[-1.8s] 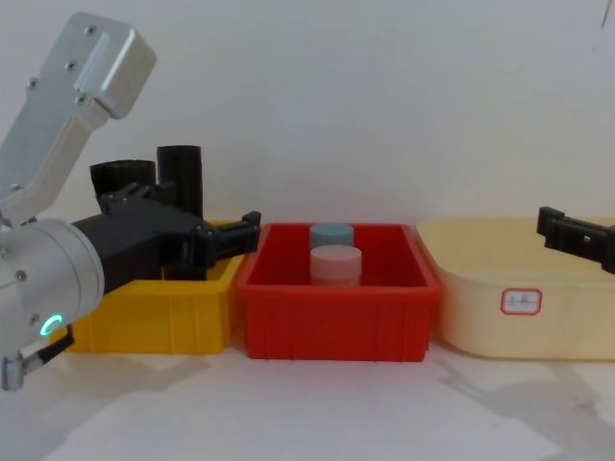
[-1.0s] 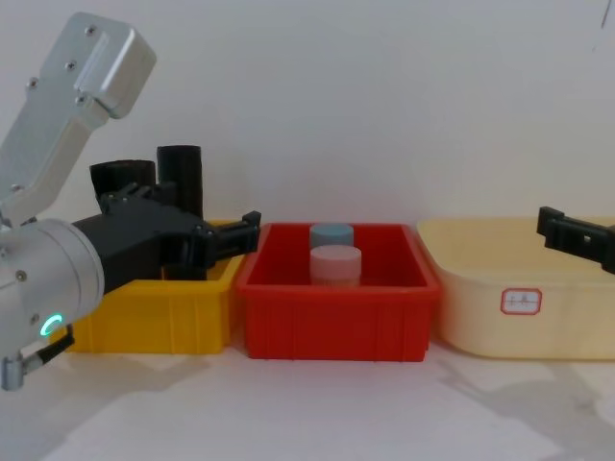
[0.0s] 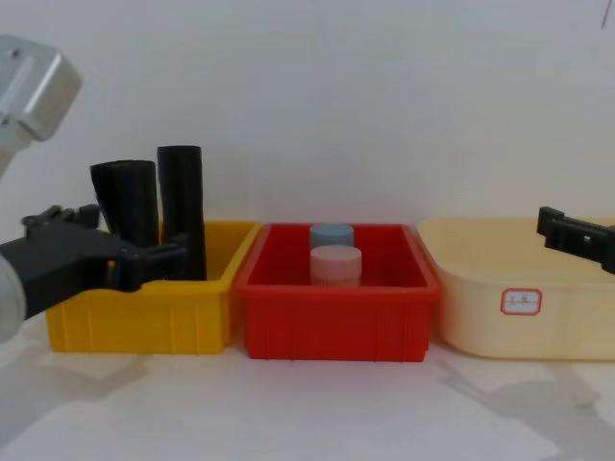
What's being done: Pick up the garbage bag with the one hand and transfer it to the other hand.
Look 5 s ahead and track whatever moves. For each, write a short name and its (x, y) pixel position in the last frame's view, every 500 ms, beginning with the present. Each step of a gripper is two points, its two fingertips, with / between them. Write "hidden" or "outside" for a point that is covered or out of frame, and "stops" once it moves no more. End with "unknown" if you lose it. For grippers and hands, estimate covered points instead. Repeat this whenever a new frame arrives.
black garbage bag roll with red label: (133, 241) (133, 241) (133, 241) (133, 241) (133, 241) (133, 241) (133, 241) (145, 230) (166, 206) (237, 127) (318, 69)
robot's left gripper: (100, 212)/(182, 242) (27, 202)/(112, 227) (41, 193)/(121, 214) (71, 190)/(147, 207) (89, 179)/(162, 196) (93, 177)/(164, 192) (95, 187)/(159, 199) (119, 196)/(155, 203) (155, 163)/(186, 169) (221, 58)/(254, 67) outside/(355, 5)

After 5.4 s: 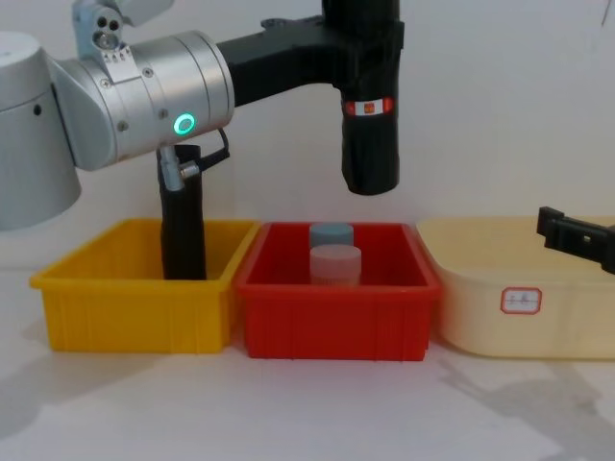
black garbage bag roll with red label: (366, 85) (377, 106) (380, 112) (381, 115) stops
robot's left gripper: (363, 22)/(398, 32) (374, 46)/(408, 55) (378, 54)/(412, 63) stops
robot's right gripper: (540, 221)/outside (539, 220)/outside (488, 203)/(570, 183) (420, 199)/(495, 175) (396, 196)/(468, 173) (369, 189)/(439, 165) (345, 185)/(413, 161) (325, 182)/(392, 158) (315, 175)/(382, 154) (320, 173)/(388, 154) (335, 172)/(377, 162)

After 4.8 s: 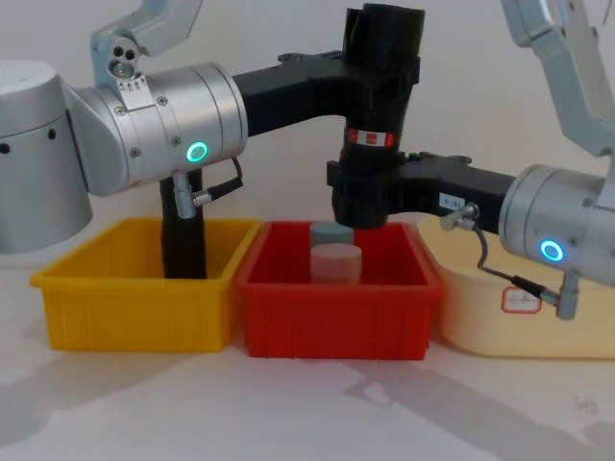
black garbage bag roll with red label: (375, 116) (381, 117) (395, 104) (431, 100) (466, 97) (524, 114) (564, 157) (560, 247) stops
robot's left gripper: (379, 56)/(413, 65) (380, 56)/(414, 65) (373, 54)/(421, 67) (360, 52)/(433, 71) (361, 52)/(433, 71) (361, 52)/(433, 71) (361, 52)/(433, 71) (361, 52)/(433, 71) (332, 46)/(404, 66) (236, 23)/(309, 45) (150, 10)/(225, 34)
robot's right gripper: (327, 174)/(382, 160) (349, 172)/(388, 164) (366, 160)/(404, 155) (369, 145)/(406, 142) (416, 139)/(453, 138) (500, 160)/(536, 158) (540, 177)/(584, 175) (544, 184)/(612, 181) (548, 185)/outside (550, 186)/outside (549, 172)/outside

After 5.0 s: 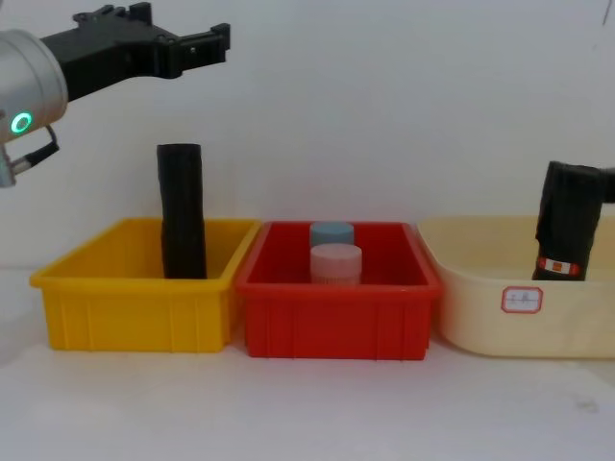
toothpick jar with pink lid: (335, 285) (335, 285) (335, 285) (335, 285) (335, 285) (335, 285) (335, 285) (335, 285) (335, 285) (335, 285) (333, 267)
robot's left gripper: (150, 10)/(225, 34) (119, 6)/(196, 30) (111, 4)/(188, 29) stops
robot's right gripper: (549, 172)/outside (528, 104)/(599, 98) (467, 108)/(533, 99) (398, 179)/(458, 163) (351, 216)/(409, 194) (328, 229)/(387, 204) (317, 250)/(374, 222) (316, 259)/(372, 232) (314, 268)/(370, 242) (309, 274)/(355, 255) (306, 263)/(344, 250)

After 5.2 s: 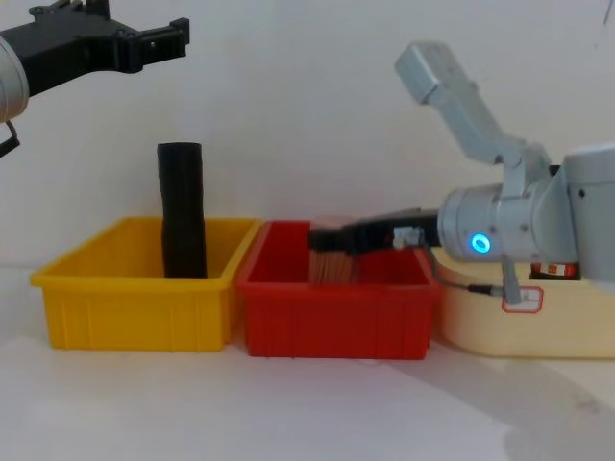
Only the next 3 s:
toothpick jar with pink lid: (332, 257) (383, 178) (422, 169) (458, 178) (465, 268) stops
robot's right gripper: (309, 242)/(347, 231) (358, 154)/(397, 146) (412, 120)/(452, 115) (438, 157)/(479, 152) (452, 159)/(510, 152) (451, 120)/(513, 113) (441, 89)/(505, 82)

